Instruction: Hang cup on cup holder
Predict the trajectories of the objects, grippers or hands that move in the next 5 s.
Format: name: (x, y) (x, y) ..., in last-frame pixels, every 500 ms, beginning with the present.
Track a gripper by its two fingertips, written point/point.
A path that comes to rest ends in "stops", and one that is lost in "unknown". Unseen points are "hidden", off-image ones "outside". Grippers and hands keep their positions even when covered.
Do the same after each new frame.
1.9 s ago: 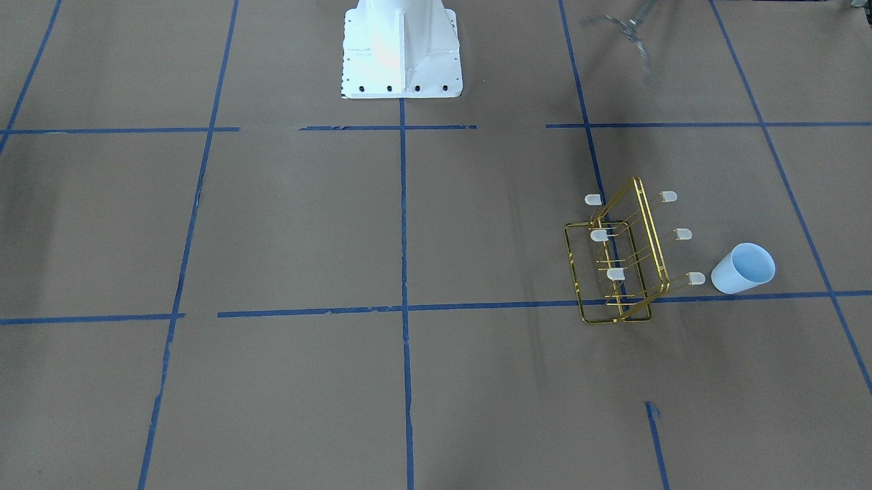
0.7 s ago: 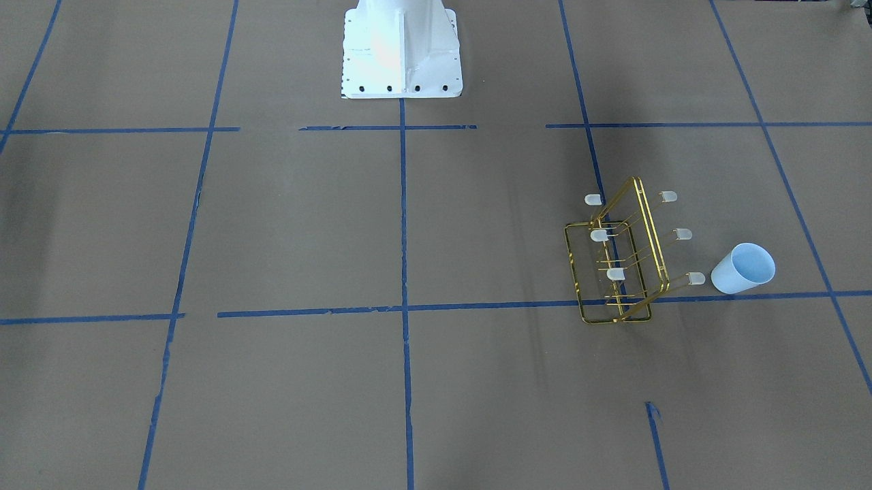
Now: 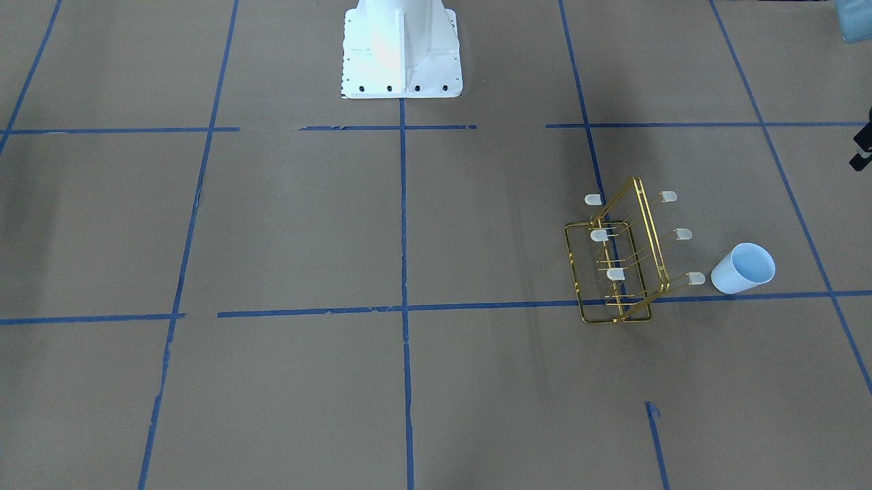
robot's left gripper: outside/(858, 167) (864, 170)/(816, 172) (803, 181)/(763, 189) (766, 194)/(732, 205) (778, 209)/(743, 222) (759, 222)/(722, 234) (760, 233)/(722, 246) (766, 240)/(727, 254) (755, 248)/(715, 262) stops

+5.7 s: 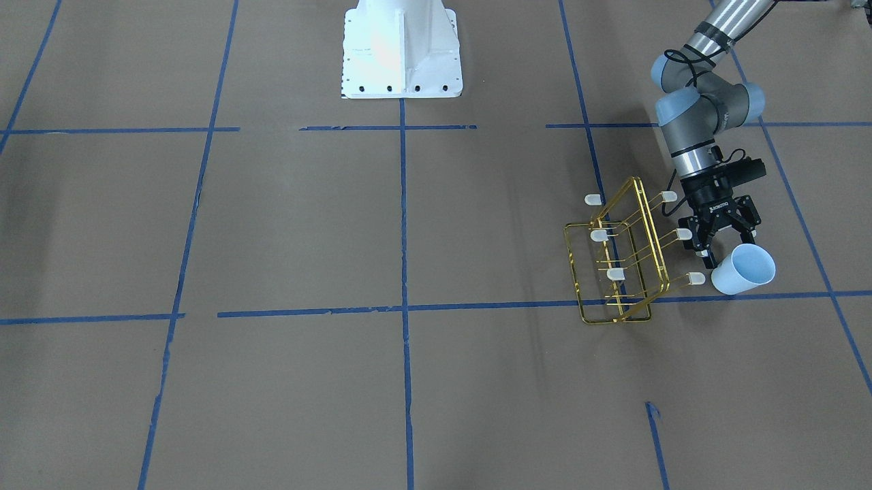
light blue cup: (744, 268) (745, 269) (746, 269) (751, 271) (756, 272) (807, 271) (846, 270) hidden hidden hidden (834, 143)
robot's left gripper: (751, 253)/(713, 268) (758, 261)/(721, 277) (760, 269)/(723, 286) (761, 274)/(724, 291) (765, 282)/(739, 296) (799, 287)/(772, 300) outside/(869, 287) outside outside (865, 182)/outside (804, 160)/(852, 147)

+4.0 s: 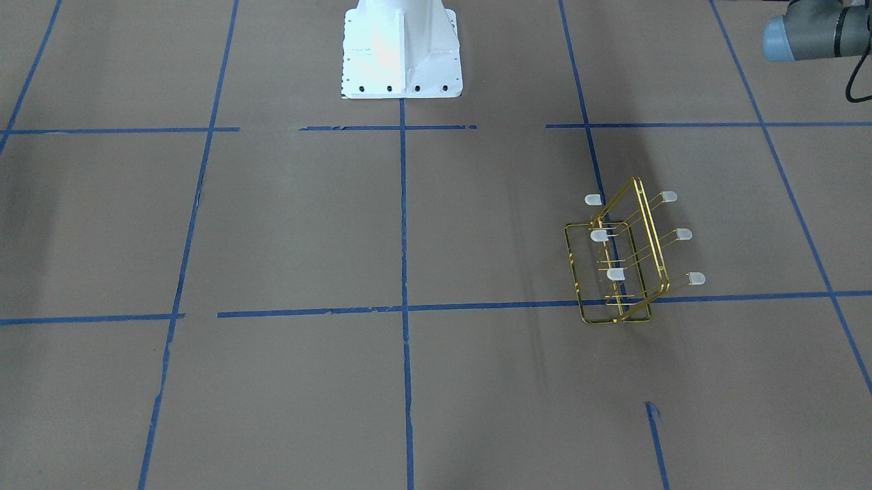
light blue cup: hidden hidden (833, 143) (817, 137) (801, 131) (762, 144) (727, 157) (709, 169) (690, 180) (682, 188) (664, 199)
robot's left gripper: outside (862, 181)/outside (803, 159)/(851, 146) (778, 148)/(836, 138) (773, 142)/(833, 136) (745, 150)/(798, 147) (704, 166)/(750, 162) (685, 179)/(728, 175) (675, 189)/(717, 186) (670, 195)/(710, 193) (670, 197)/(709, 195)

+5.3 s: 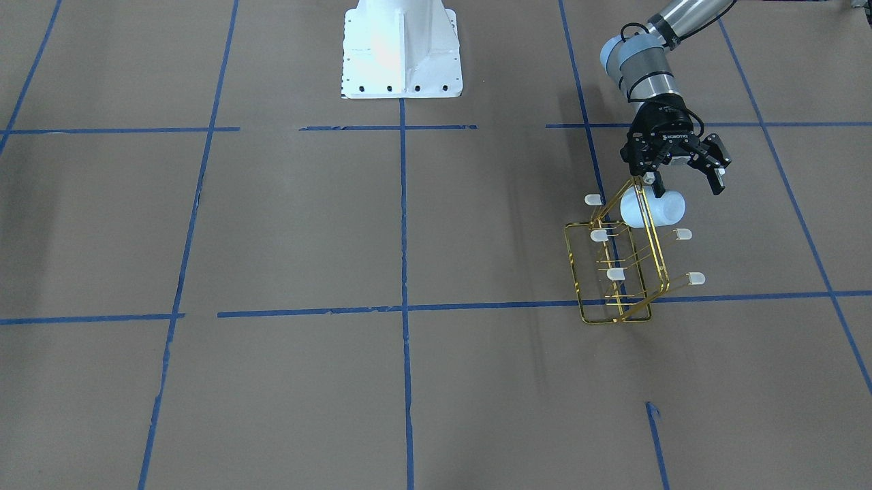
robot's left gripper: (662, 193)/(717, 191) (669, 184)/(725, 182) (691, 166)/(759, 163) (731, 178)/(810, 167) (787, 204)/(854, 199) (835, 206)/(870, 210) outside outside outside outside outside

